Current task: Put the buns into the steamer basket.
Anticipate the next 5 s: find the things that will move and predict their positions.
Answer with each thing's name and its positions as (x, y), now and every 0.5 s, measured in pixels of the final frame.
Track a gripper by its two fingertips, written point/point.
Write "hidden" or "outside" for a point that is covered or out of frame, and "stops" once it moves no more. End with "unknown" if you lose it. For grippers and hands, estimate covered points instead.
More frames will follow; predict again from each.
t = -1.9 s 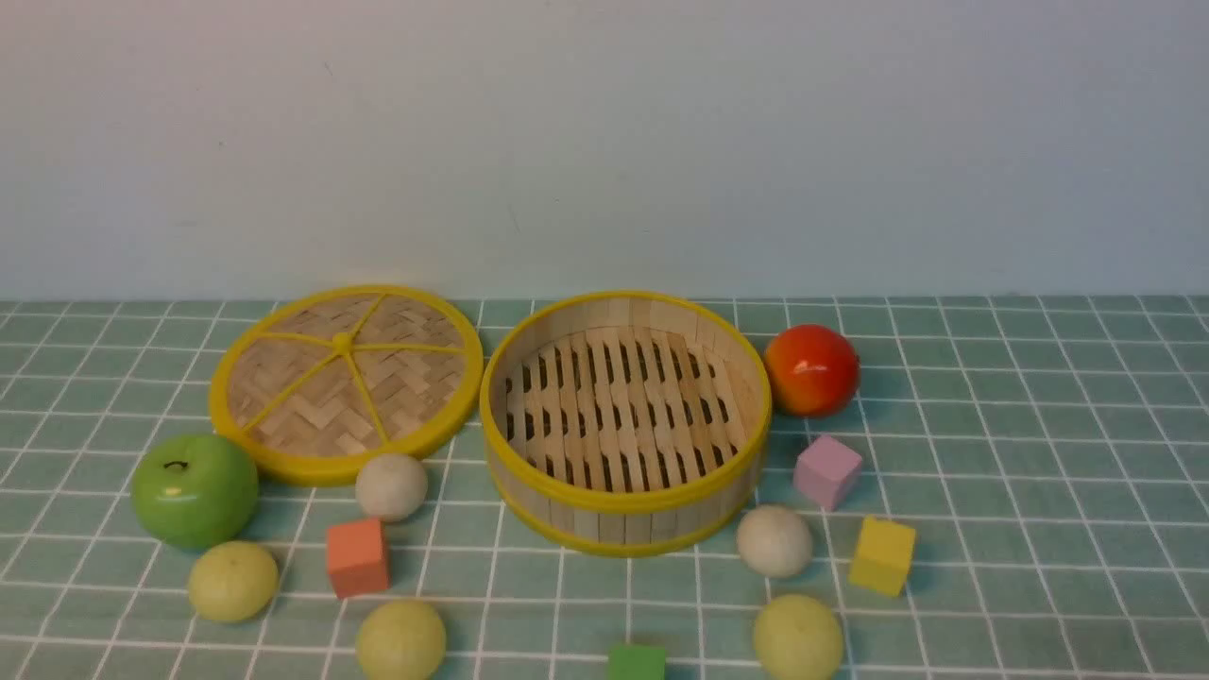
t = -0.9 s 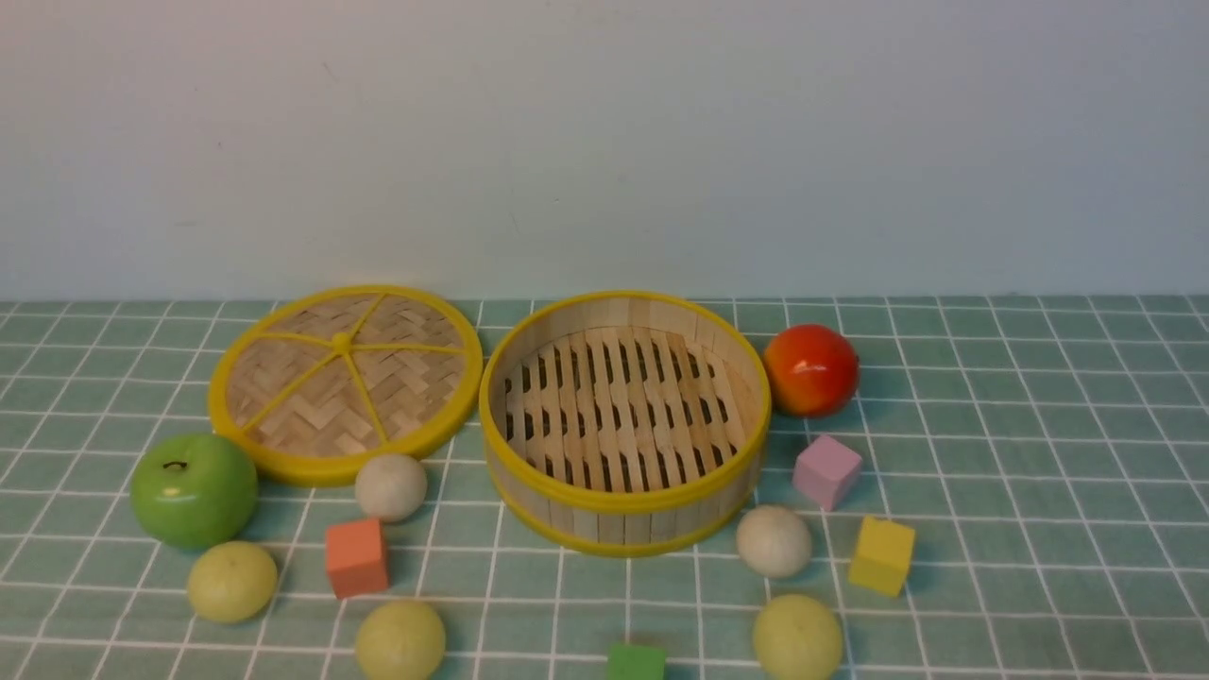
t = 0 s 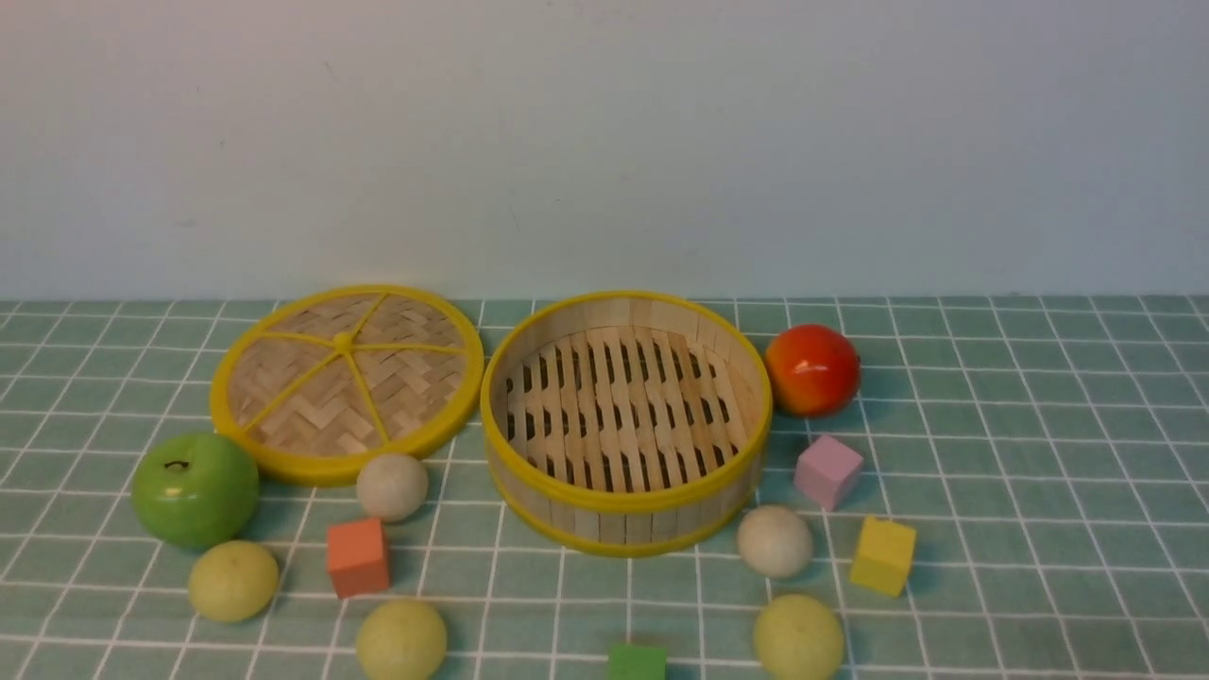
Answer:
yellow bun: (400, 640) (400, 640) (400, 640) (400, 640) (400, 640) (400, 646) (447, 565) (560, 425) (589, 444) stops
robot's left gripper: outside outside (154, 596)/(198, 568) (344, 576)/(388, 570) (379, 605)/(420, 603) (387, 623)/(427, 621) (418, 578)/(418, 578) (574, 343)/(574, 343) (576, 417)/(597, 412) (279, 260)/(347, 263) (192, 513)/(240, 499)

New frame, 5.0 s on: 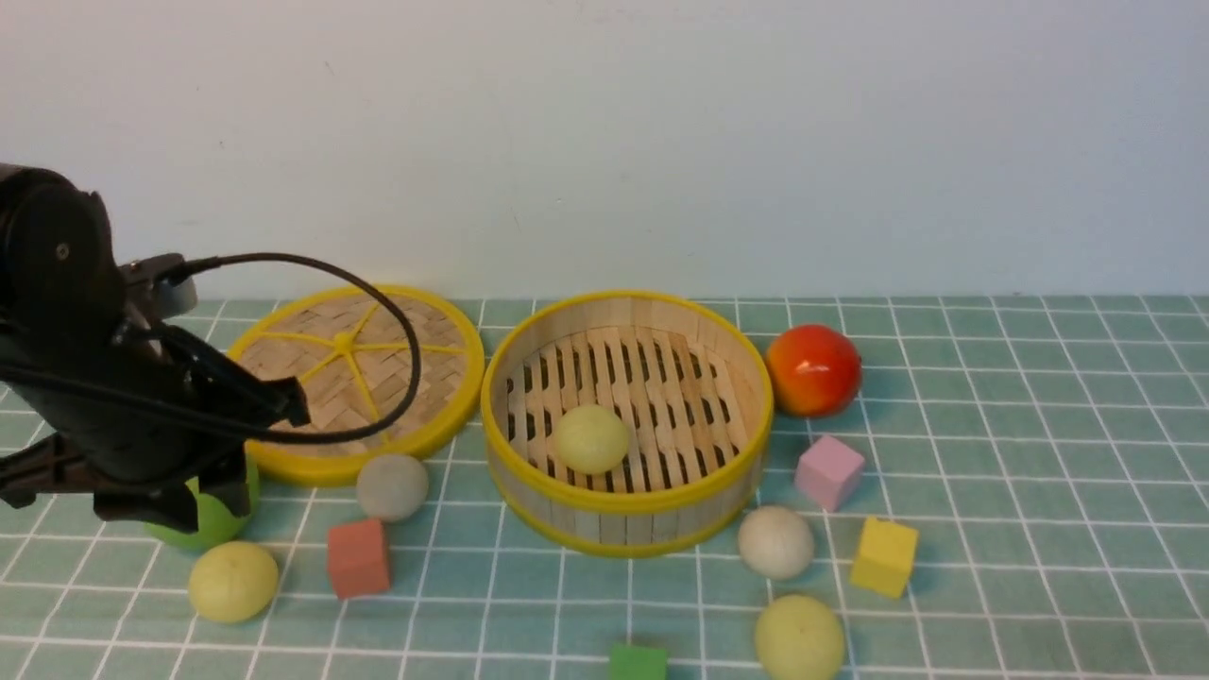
yellow bun: (232, 580) (232, 578) (232, 576) (263, 545) (338, 471) (414, 397) (484, 357) (545, 365) (587, 367) stops
robot's left gripper: (192, 513)/(240, 499) (207, 559)/(253, 548) (218, 559)/(261, 549) (222, 552)/(254, 546) (231, 557)/(231, 557) (258, 465)/(258, 465) (542, 301)/(543, 301) (572, 357)/(584, 354) (446, 305)/(510, 295) (361, 435)/(418, 428) (362, 460)/(410, 452)

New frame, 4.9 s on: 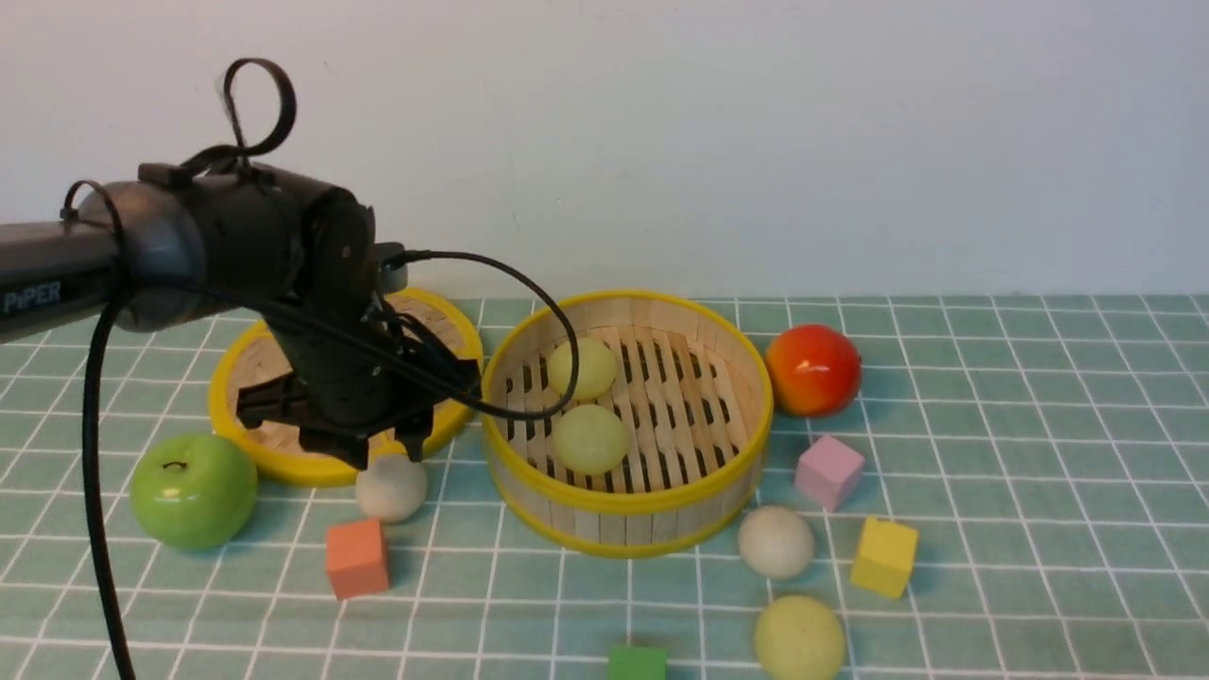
white bun: (391, 485) (445, 415) (499, 344) (553, 274) (668, 353) (689, 368) stops
robot's left gripper: (370, 454)/(419, 447) (368, 475)/(408, 468) (378, 461)/(380, 461) (552, 258)/(554, 257) (699, 342)/(708, 340) (646, 337)/(719, 322) outside (123, 375)/(123, 375) (11, 470)/(11, 470) outside outside

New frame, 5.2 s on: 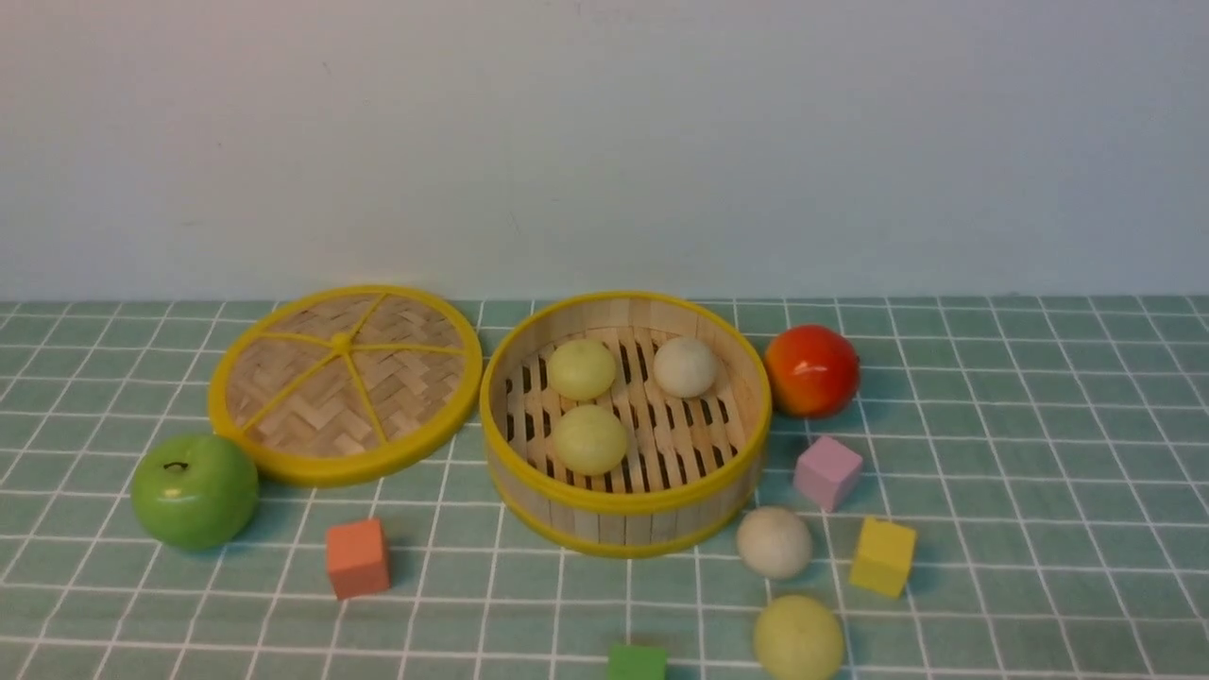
robot's right gripper: outside outside outside outside outside outside outside outside outside (1129, 575)/(1172, 588) (899, 526)/(934, 522)

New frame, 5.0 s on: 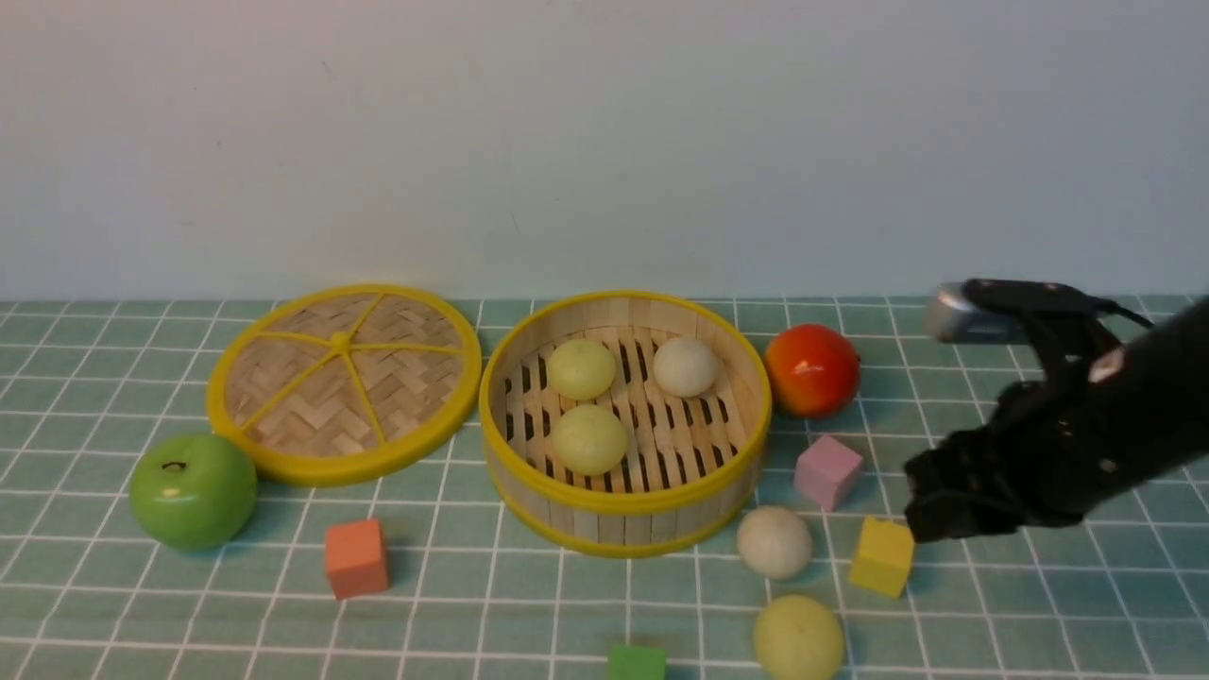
white bun: (774, 540) (774, 540) (775, 542) (770, 500) (726, 409) (662, 411) stops
yellow bun: (797, 638) (797, 638) (797, 638) (797, 638) (797, 638) (797, 638) (797, 638) (797, 638) (797, 640) (794, 631) (781, 571)
robot's right gripper: (911, 528)/(945, 526) (759, 501)/(792, 492) (754, 524)/(787, 516) (779, 539)/(783, 539) (715, 327)/(718, 327) (662, 411)/(666, 411) (694, 365)/(747, 355) (827, 543)/(862, 535) (777, 624)/(813, 616) (768, 634)/(797, 626) (761, 511)/(764, 510)

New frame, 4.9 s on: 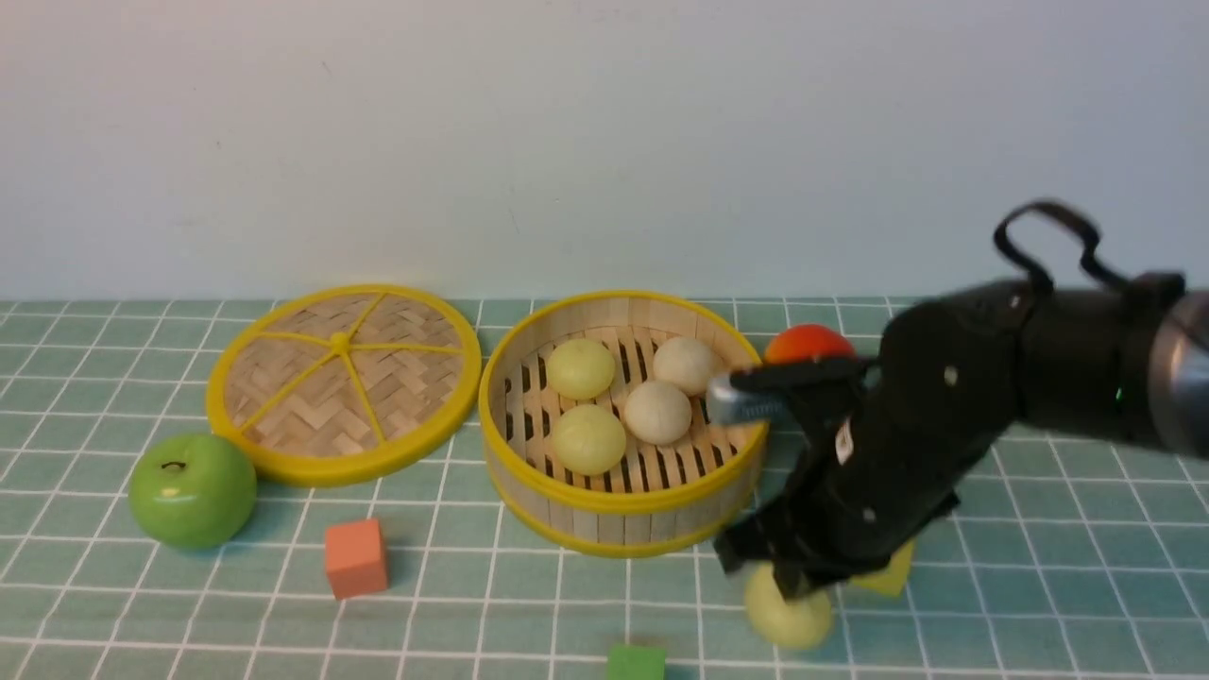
yellow bun: (790, 603) (748, 443) (723, 399) (719, 407) (720, 416) (721, 425) stops
robot's right gripper: (780, 591)/(783, 590) (748, 356)/(750, 356) (720, 387)/(722, 387) (707, 387)/(709, 387) (725, 411)/(731, 410) (733, 377)/(797, 366) (1034, 501)/(1034, 501) outside outside outside outside

